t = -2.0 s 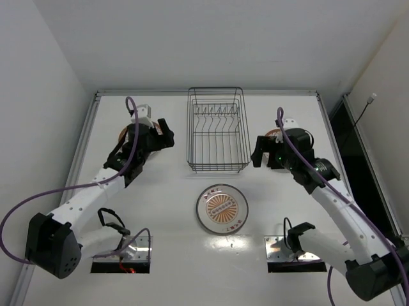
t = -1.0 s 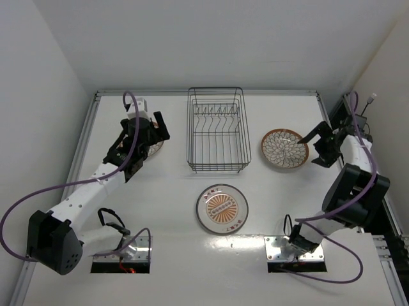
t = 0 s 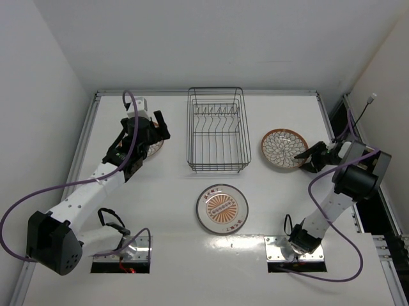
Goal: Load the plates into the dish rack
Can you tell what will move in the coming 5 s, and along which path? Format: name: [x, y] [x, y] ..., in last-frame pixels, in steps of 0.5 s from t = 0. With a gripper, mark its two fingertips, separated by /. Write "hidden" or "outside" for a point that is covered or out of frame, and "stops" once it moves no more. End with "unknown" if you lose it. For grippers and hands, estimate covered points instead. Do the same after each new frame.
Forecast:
brown-rimmed floral plate: [285, 149] [284, 146] [289, 126] [285, 91] [254, 95] [242, 101] [242, 101] [237, 104] [234, 104] [231, 112] [232, 110]
robot's right gripper: [296, 157]/[299, 164] [296, 158]/[296, 158] [313, 141]/[313, 141] [300, 97]/[301, 98] [270, 96]/[270, 96] [260, 95]/[260, 95] [256, 94]/[257, 94] [250, 95]/[251, 95] [237, 102]/[238, 102] [230, 105]/[232, 105] [226, 107]/[236, 104]

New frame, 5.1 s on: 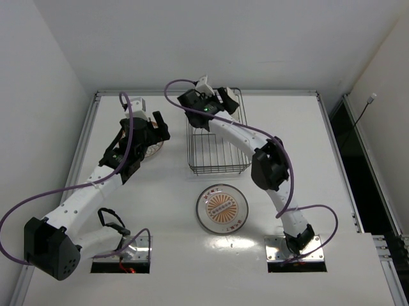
robot's left gripper: [148, 129]/[166, 125] [155, 134]/[174, 132] [166, 138]/[185, 138] [157, 141]/[177, 140] [155, 141]/[176, 140] [156, 142]/[176, 141] [158, 143]/[178, 143] stops
robot's right gripper: [226, 106]/[238, 103] [236, 103]/[254, 102] [244, 150]/[256, 149] [249, 161]/[251, 161] [249, 160]/[249, 160] [243, 160]/[244, 160] [240, 154]/[255, 156] [249, 193]/[261, 195] [243, 210]/[252, 215] [239, 209]/[244, 212] [238, 209]/[238, 209]

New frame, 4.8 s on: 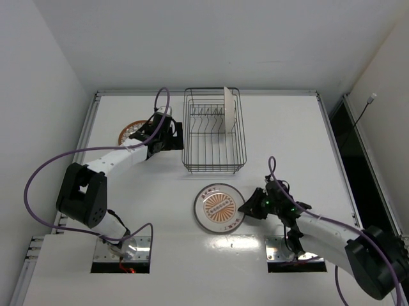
orange sunburst plate: [219, 208] [227, 204] [240, 191] [234, 155] [221, 117] [217, 102] [217, 100] [217, 100] [217, 105] [220, 110] [220, 111]
robot's right gripper: [239, 210]/[240, 211] [244, 209]/[244, 209] [261, 196]/[261, 196] [277, 155]/[277, 155] [250, 117]/[250, 117] [221, 101]/[221, 101] [222, 98]/[222, 98] [218, 100]/[218, 100] [219, 102]/[219, 102] [222, 111]/[224, 111] [205, 112]/[227, 110]

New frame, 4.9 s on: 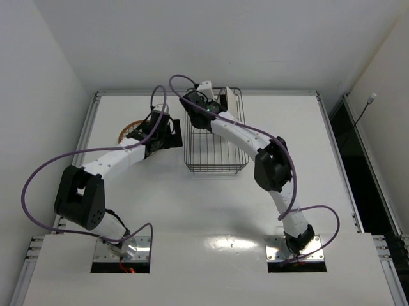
brown-rimmed floral plate: [141, 140] [141, 140] [141, 140] [141, 140] [139, 142] [138, 143] [137, 144] [142, 134] [154, 110] [166, 85] [201, 107]
robot's left gripper: [160, 143]/[179, 141] [153, 141]/[173, 139] [149, 154]/[168, 155] [154, 152]/[163, 153] [156, 150]/[156, 150] [155, 152]/[157, 153] [155, 152]/[155, 152] [156, 146]/[157, 146] [157, 138]/[158, 138] [166, 79]/[166, 79] [200, 99]/[200, 99]
robot's right gripper: [206, 115]/[227, 113] [199, 111]/[224, 109] [218, 140]/[242, 134] [243, 150]/[266, 143] [256, 155]/[278, 150] [258, 156]/[280, 151] [264, 160]/[286, 156] [270, 170]/[291, 167] [271, 177]/[292, 175] [277, 183]/[298, 181] [273, 189]/[294, 187]

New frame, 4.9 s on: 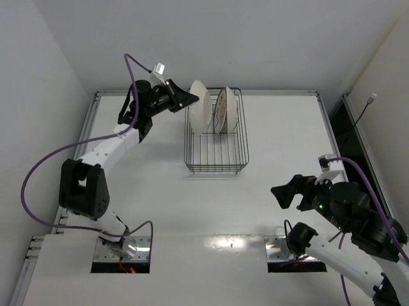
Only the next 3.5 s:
brown-rimmed floral plate: [200, 107] [208, 103] [207, 106] [208, 105] [211, 108] stops
robot's left gripper: [198, 96]/[198, 96] [205, 93]/[205, 93] [206, 96]/[206, 96] [208, 93]/[208, 93] [210, 95]/[210, 95] [211, 94]/[215, 93] [206, 93]/[213, 92] [177, 109]/[187, 109]
robot's right gripper: [273, 188]/[294, 186] [272, 188]/[293, 186] [271, 189]/[292, 186] [273, 191]/[294, 189] [275, 194]/[295, 192] [277, 196]/[297, 194] [280, 196]/[299, 194] [282, 196]/[301, 194]

